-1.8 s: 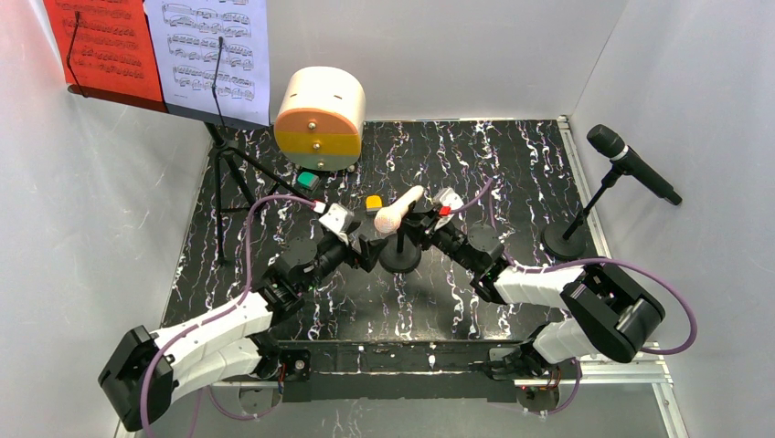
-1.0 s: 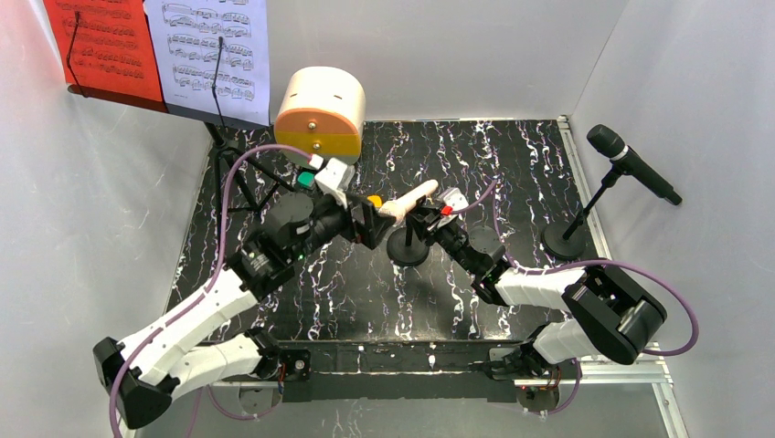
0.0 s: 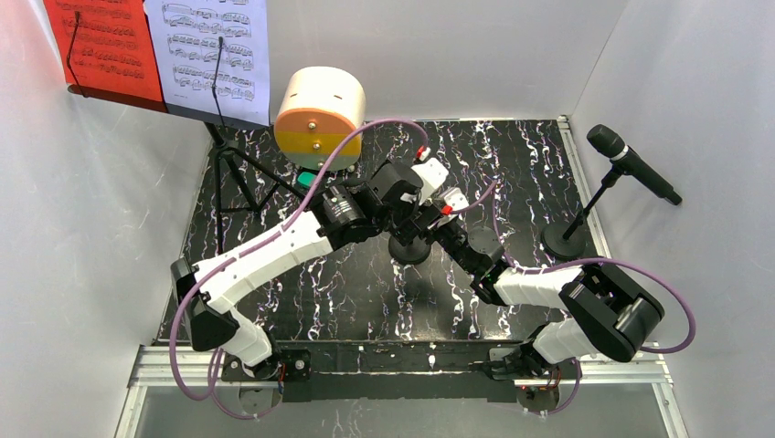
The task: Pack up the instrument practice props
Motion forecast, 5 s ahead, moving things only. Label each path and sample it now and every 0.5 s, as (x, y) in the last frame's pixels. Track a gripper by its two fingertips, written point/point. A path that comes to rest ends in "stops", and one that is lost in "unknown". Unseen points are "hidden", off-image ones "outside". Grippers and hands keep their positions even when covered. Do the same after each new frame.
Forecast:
pale pink microphone: hidden hidden hidden hidden hidden (352, 197) (365, 188) (380, 178) hidden (380, 159) (380, 159)
black round-base microphone stand: (409, 237) (409, 237) (410, 236) (407, 236) (412, 229) (419, 221) stops
left gripper: (426, 208)/(409, 235) (427, 214)/(407, 235) (425, 214)/(407, 233) (410, 214)/(394, 234) (379, 213)/(367, 233) (344, 212)/(338, 232) (351, 199)/(358, 213) (370, 182)/(389, 192) (372, 164)/(390, 170) (373, 162)/(390, 165) (373, 161)/(390, 163)
right gripper: (414, 211)/(407, 221) (414, 211)/(407, 221) (415, 212)/(408, 222) (411, 215)/(404, 226) (416, 209)/(409, 220) (423, 203)/(416, 213) (425, 201)/(418, 212) (425, 201)/(418, 212) (426, 209)/(419, 221) (431, 217)/(421, 232) (434, 221)/(423, 237)

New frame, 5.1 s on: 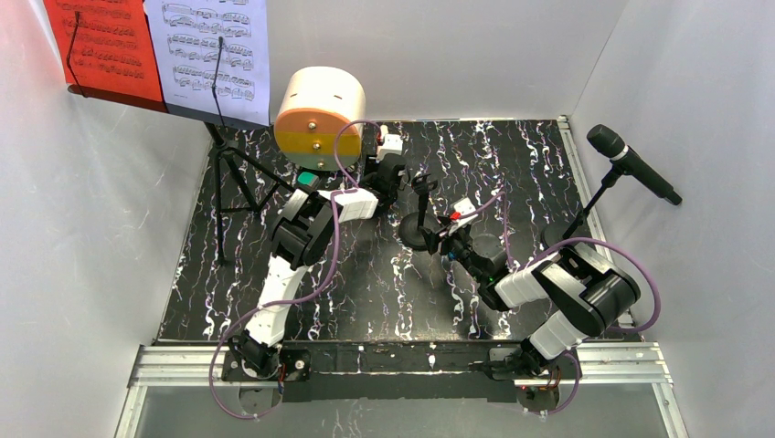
black round-base microphone stand: (420, 219) (420, 219) (420, 219) (420, 219) (425, 193) (442, 150) (444, 139) stops
left gripper: (373, 161)/(390, 163) (367, 160)/(398, 163) (356, 158)/(390, 163) (337, 168)/(352, 199) (298, 186)/(313, 219) (290, 201)/(303, 233) (284, 199)/(299, 231) (282, 202)/(297, 235) stops
right gripper: (434, 221)/(423, 237) (432, 221)/(421, 237) (431, 219)/(419, 234) (425, 212)/(417, 221) (432, 186)/(422, 194) (448, 147)/(438, 154) (450, 144)/(437, 152) (467, 167)/(455, 187) (491, 182)/(480, 209) (524, 183)/(531, 211) (556, 177)/(598, 202)

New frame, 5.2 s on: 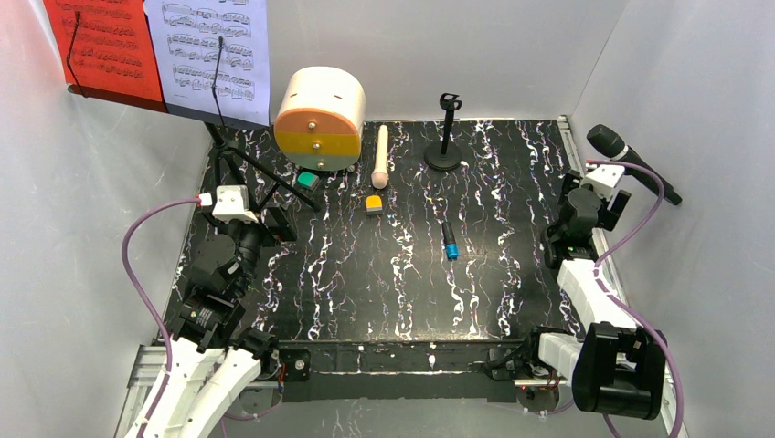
black round-base microphone stand: (578, 220) (564, 216) (548, 210) (504, 198) (443, 208) (400, 228) (387, 237) stops
black microphone: (632, 162) (610, 153) (584, 142) (539, 127) (468, 138) (412, 160) (385, 174) (383, 174) stops
left gripper: (279, 207)/(295, 240) (279, 208)/(296, 241) (280, 210)/(297, 242) (280, 214)/(297, 245) (287, 215)/(301, 247) (309, 215)/(310, 248) (338, 213)/(326, 243) (373, 216)/(355, 242) (394, 216)/(376, 242) (396, 212)/(382, 232) (393, 211)/(380, 227)
right gripper: (567, 174)/(621, 198) (563, 175)/(598, 191) (557, 176)/(569, 183) (516, 164)/(510, 178) (451, 173)/(444, 185) (402, 193)/(396, 204) (393, 203)/(386, 220) (402, 214)/(395, 233) (400, 222)/(397, 238) stops

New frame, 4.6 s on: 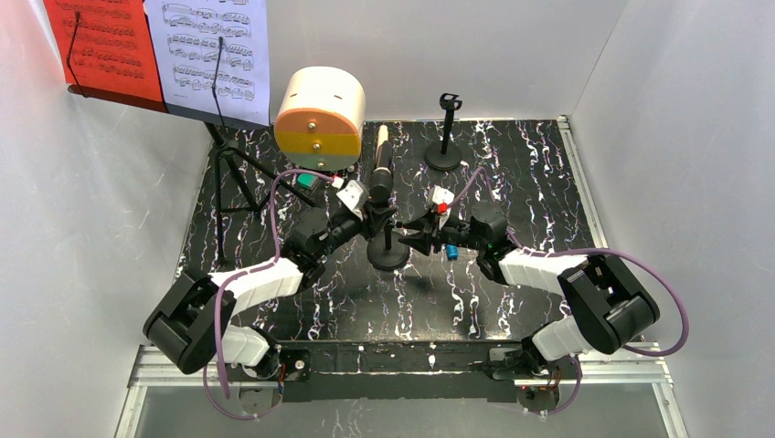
black round-base microphone stand: (386, 236) (383, 237) (381, 237) (380, 238) (376, 237) (375, 237) (374, 238) (373, 238) stops
black microphone: (381, 174) (377, 177) (372, 176) (371, 175) (368, 170) (370, 169) (367, 170) (363, 171) stops
left gripper: (396, 211)/(383, 229) (392, 212)/(378, 227) (388, 213)/(377, 226) (387, 213)/(376, 226) (379, 209)/(368, 224) (381, 210)/(369, 224) (380, 211)/(368, 225) (379, 212)/(367, 227) stops
right gripper: (398, 224)/(397, 240) (393, 222)/(391, 234) (391, 221)/(390, 233) (384, 223)/(383, 233) (380, 226)/(370, 231) (386, 225)/(372, 230) (386, 227)/(374, 233) (386, 229)/(377, 236) (382, 228)/(375, 236) (380, 226)/(374, 234) (377, 224)/(372, 233)

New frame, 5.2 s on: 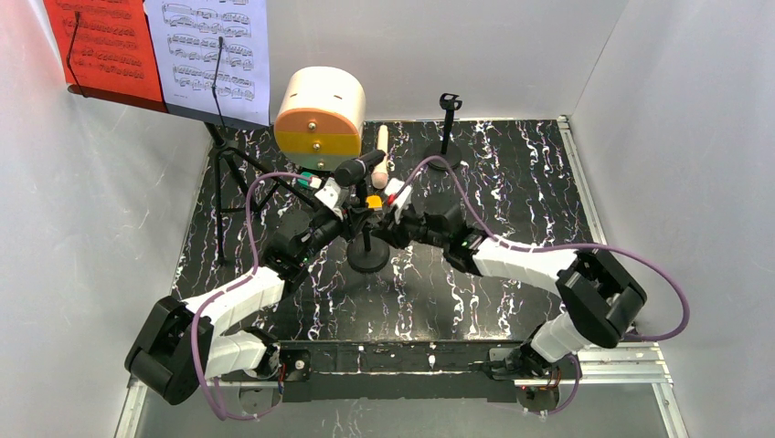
right gripper: (375, 223)/(372, 232) (379, 226)/(366, 231) (382, 229)/(370, 234) (389, 233)/(385, 244) (385, 220)/(376, 241) (375, 226)/(372, 242) (369, 228)/(365, 243) (371, 228)/(363, 240) (380, 228)/(366, 232) (381, 231)/(369, 235) (383, 232)/(378, 243)

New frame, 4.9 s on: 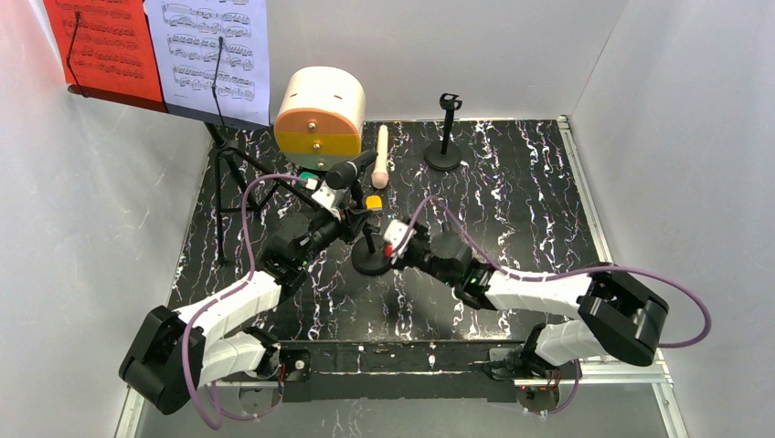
right gripper: (383, 232)/(378, 244) (384, 231)/(377, 241) (383, 230)/(376, 239) (381, 229)/(375, 238) (381, 229)/(372, 236) (381, 229)/(370, 233) (381, 229)/(367, 231) (380, 231)/(372, 240) (380, 230)/(377, 245) (373, 227)/(369, 240) (379, 228)/(367, 235)

